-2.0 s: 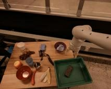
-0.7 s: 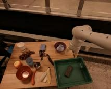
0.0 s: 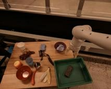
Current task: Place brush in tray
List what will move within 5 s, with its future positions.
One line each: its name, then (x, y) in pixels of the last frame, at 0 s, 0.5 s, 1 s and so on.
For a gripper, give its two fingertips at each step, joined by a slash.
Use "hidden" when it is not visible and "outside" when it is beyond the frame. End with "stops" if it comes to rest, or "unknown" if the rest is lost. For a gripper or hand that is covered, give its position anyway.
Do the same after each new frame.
robot's right gripper: (66, 53)/(77, 57) (66, 52)/(77, 57) (58, 49)/(69, 51) (56, 48)/(67, 49) (52, 48)/(62, 48) (47, 51)/(57, 52) (46, 53)/(56, 53) (43, 52)/(52, 51) (42, 53)/(51, 52) stops

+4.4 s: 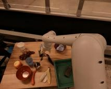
black dish brush: (46, 57) (46, 57) (46, 57) (46, 57) (46, 57) (44, 55) (49, 54) (54, 52) (61, 52) (66, 54) (71, 57)
robot's right gripper: (42, 53)/(51, 52) (42, 53)/(51, 52) (43, 54)/(51, 54) (44, 56)/(52, 56) (46, 57)/(49, 57) (47, 56)/(48, 56) (48, 52)/(48, 52) (54, 51)/(54, 51) (64, 54)/(65, 54) (71, 57)/(72, 58) (71, 57)/(72, 58)

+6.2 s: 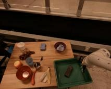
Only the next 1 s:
black dish brush: (83, 63) (82, 65) (81, 66)
robot's right gripper: (85, 65)/(86, 65) (83, 66)/(88, 69) (78, 66)/(90, 72)

